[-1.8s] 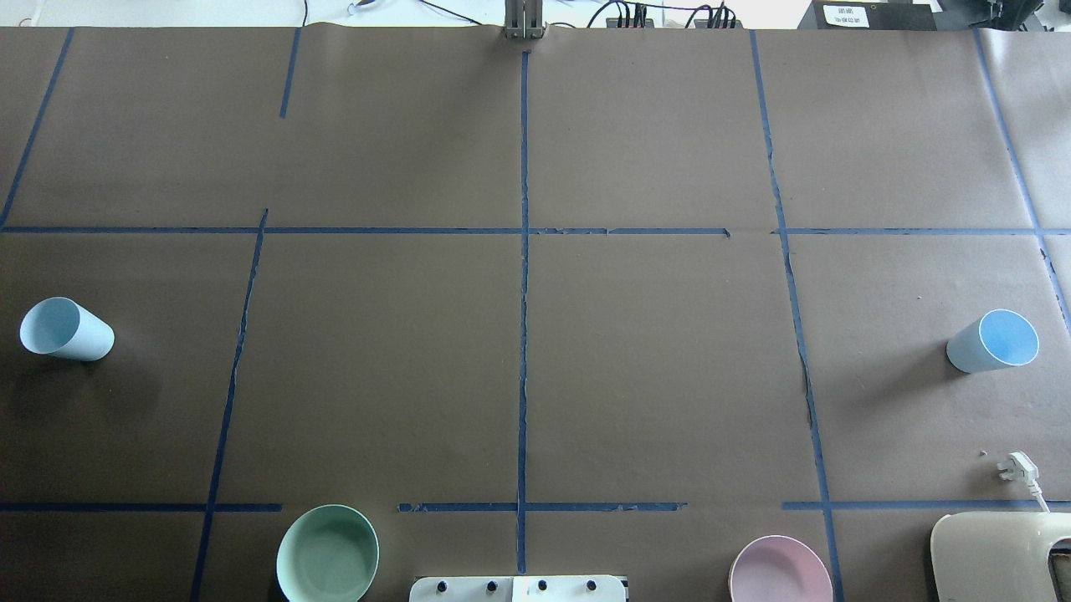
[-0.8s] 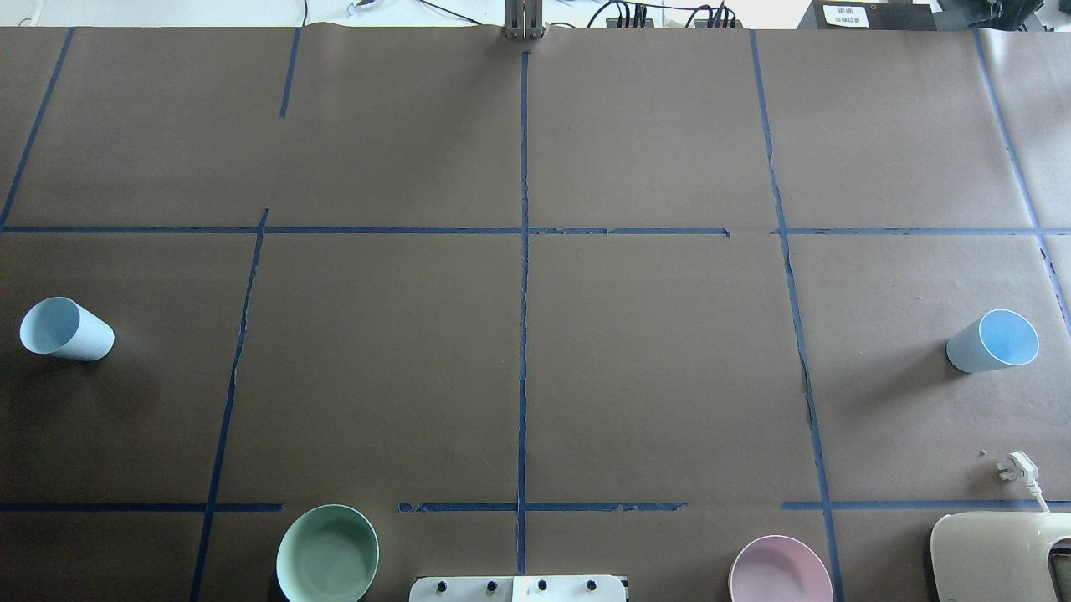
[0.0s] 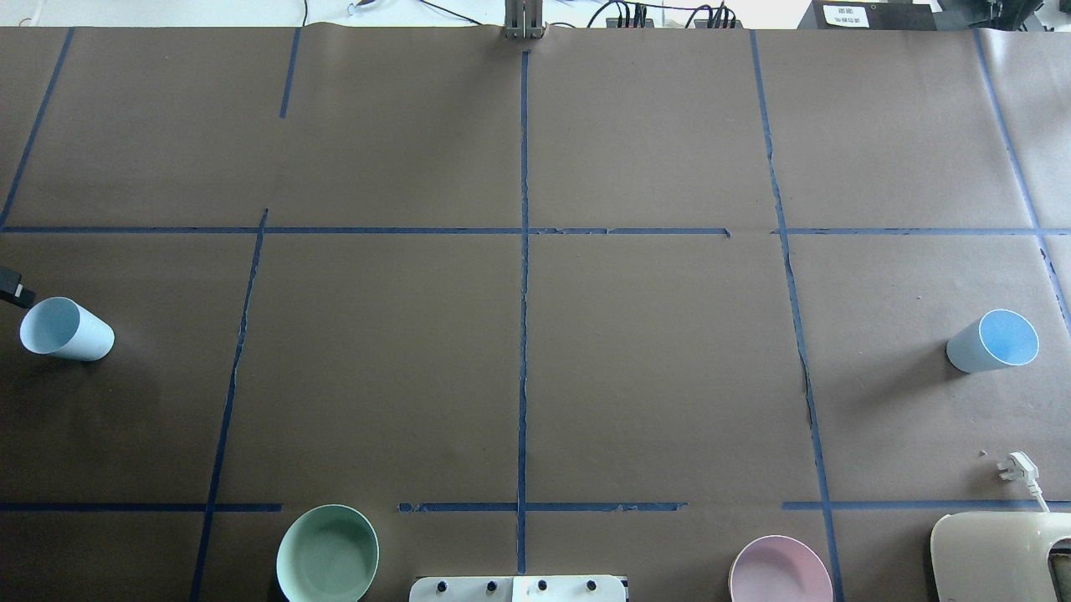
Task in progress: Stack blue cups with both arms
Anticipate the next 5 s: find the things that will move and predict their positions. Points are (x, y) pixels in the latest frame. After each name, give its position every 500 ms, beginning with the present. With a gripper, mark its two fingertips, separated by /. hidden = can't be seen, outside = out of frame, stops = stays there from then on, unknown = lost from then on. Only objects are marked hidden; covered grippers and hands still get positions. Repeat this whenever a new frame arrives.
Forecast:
pale blue cup: (67, 329) (66, 330) (64, 334) (149, 276) (351, 285) (514, 305) (522, 325) stops
robot's left gripper: outside/(32, 302) (0, 332)/(57, 332) (28, 346)/(59, 347) (132, 286)/(135, 285) (399, 277)/(401, 276) (491, 313)/(494, 313) (497, 334)/(499, 334) (499, 336)/(502, 336) (465, 285)/(517, 278) (422, 256)/(487, 244) (419, 252)/(484, 240)
robot's right gripper: outside outside outside outside outside outside outside outside (1054, 279)/outside (1012, 320)/(1062, 315) (997, 344)/(1044, 338)

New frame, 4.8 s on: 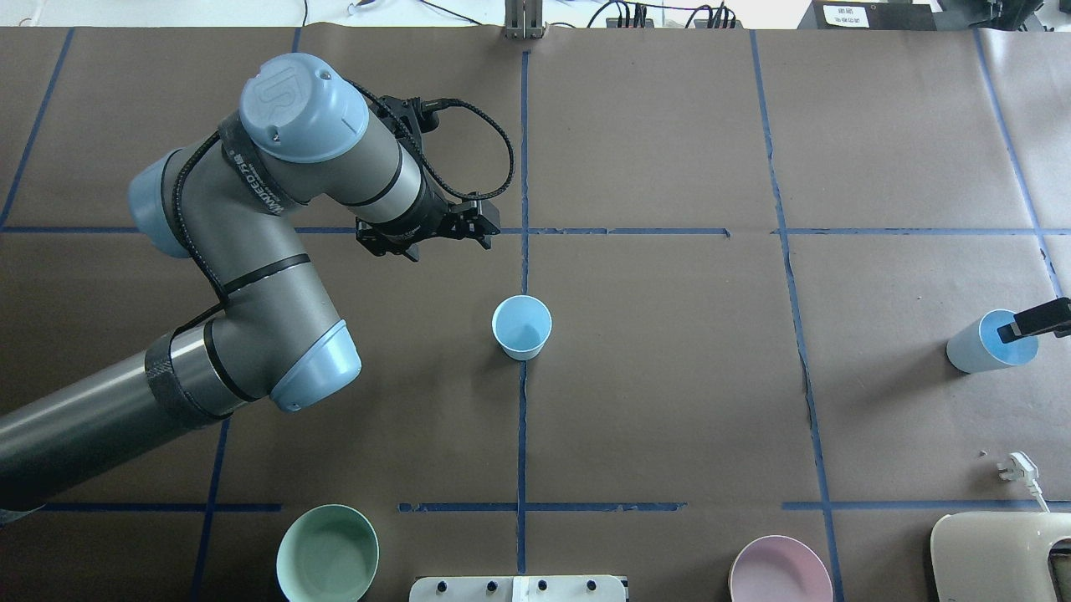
blue cup: (992, 341) (981, 331) (955, 308) (818, 255) (596, 268) (529, 284) (522, 295) (525, 304) (522, 321) stops
robot's left gripper: (420, 254)/(486, 243) (413, 244)/(479, 231) (364, 225)/(430, 210) (276, 205)/(341, 191) (267, 207)/(331, 194) (268, 209)/(331, 196) (268, 209)/(332, 196) (268, 209)/(332, 196) (266, 209)/(330, 196) (156, 202)/(217, 207) outside/(21, 187)
robot's right gripper: (1003, 335)/(1052, 330) (996, 349)/(1031, 345) (982, 323)/(983, 323) (831, 257)/(833, 258) (598, 279)/(600, 280) (545, 296)/(548, 296) (543, 311)/(545, 311) (549, 314)/(552, 315) (538, 305)/(574, 313) (698, 246)/(765, 263) (958, 203)/(1023, 202)

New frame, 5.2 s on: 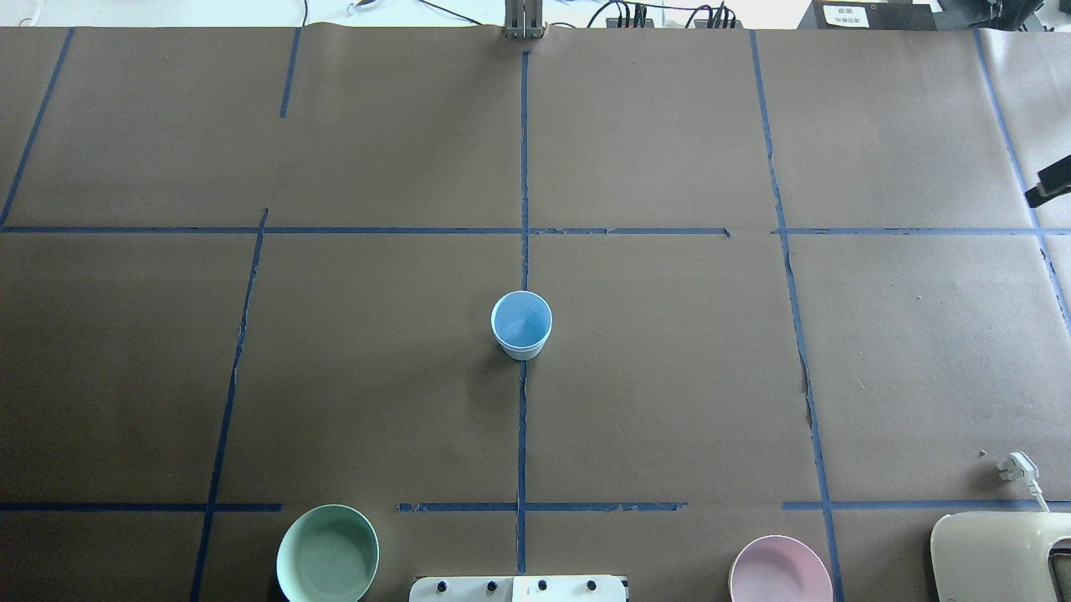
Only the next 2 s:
robot's right gripper: (1034, 202)/outside outside outside outside outside

